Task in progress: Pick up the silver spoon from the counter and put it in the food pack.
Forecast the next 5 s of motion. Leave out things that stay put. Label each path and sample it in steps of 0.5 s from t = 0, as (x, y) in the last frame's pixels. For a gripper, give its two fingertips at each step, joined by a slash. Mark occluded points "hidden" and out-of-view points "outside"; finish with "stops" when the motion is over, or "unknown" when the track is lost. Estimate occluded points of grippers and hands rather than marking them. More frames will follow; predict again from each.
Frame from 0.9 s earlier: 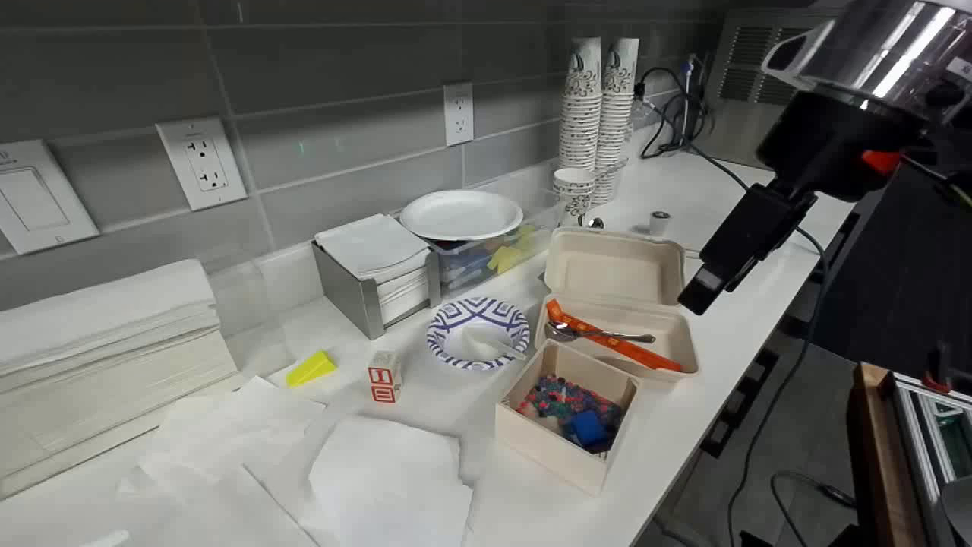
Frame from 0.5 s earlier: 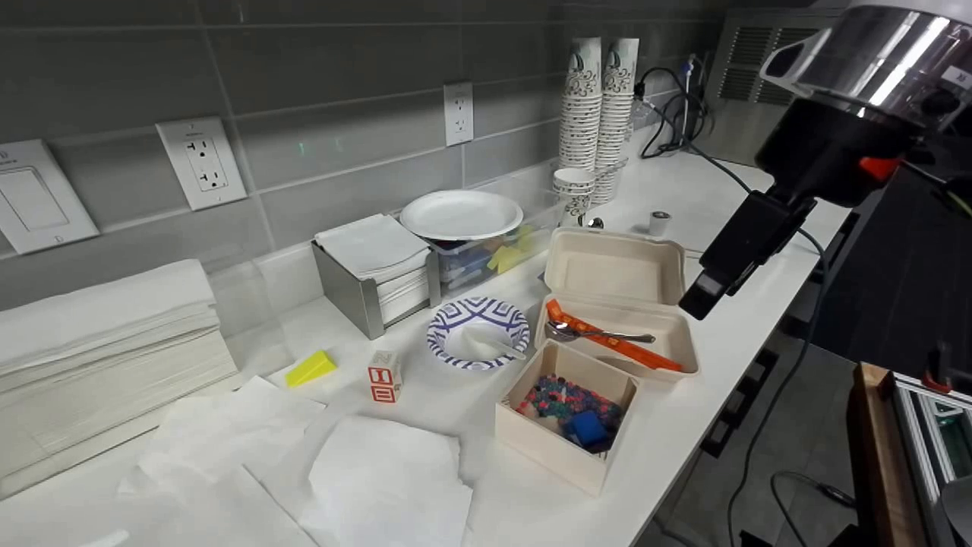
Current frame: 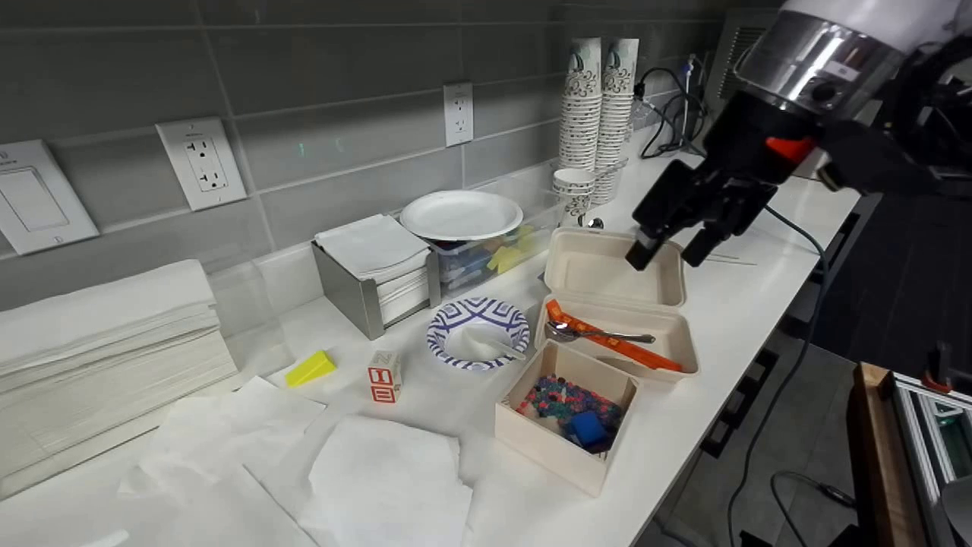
silver spoon: (597, 237) (597, 237) (597, 237) (597, 237) (597, 237) (597, 237) (597, 237) (597, 237) (597, 237) (599, 234) (612, 223)
gripper: (686, 262)/(636, 267) (633, 211)/(580, 201) (644, 192)/(595, 178) (654, 188)/(607, 173) (652, 189)/(605, 178) (637, 201)/(593, 199) (626, 222)/(584, 222) (620, 229)/(581, 228) (606, 239)/(584, 238) (603, 237)/(597, 237) (616, 217)/(613, 217)

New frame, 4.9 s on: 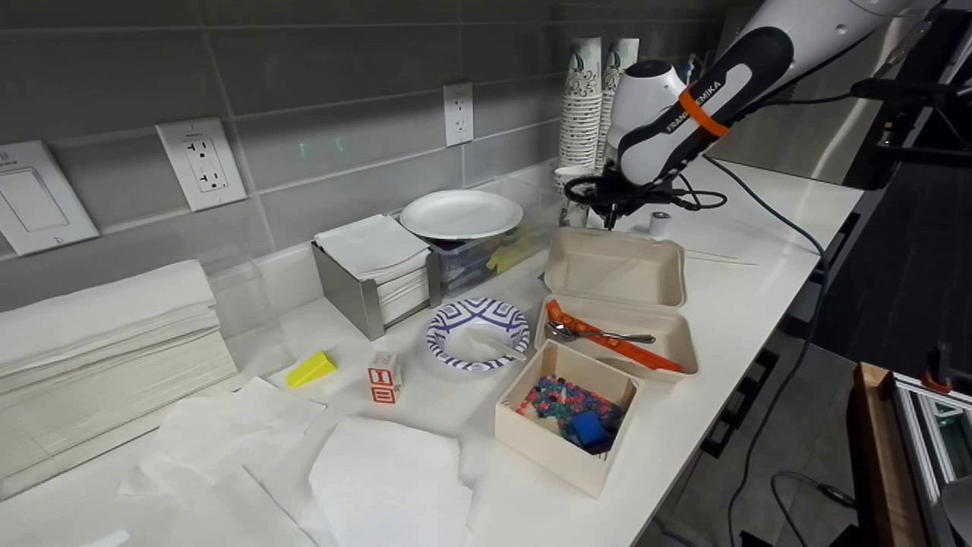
silver spoon: (606, 225) (630, 216) (652, 205) (661, 201) (657, 219) (661, 235) (654, 255) (629, 282) (605, 309) (591, 326) (587, 331)
gripper: (611, 225)/(608, 225) (634, 210)/(631, 211) (651, 199)/(647, 201) (665, 197)/(663, 199) (650, 224)/(649, 226) (660, 242)/(659, 245) (657, 250)/(656, 253) (631, 287)/(630, 290) (601, 309)/(600, 313) (587, 324)/(587, 327) (591, 313)/(592, 333)

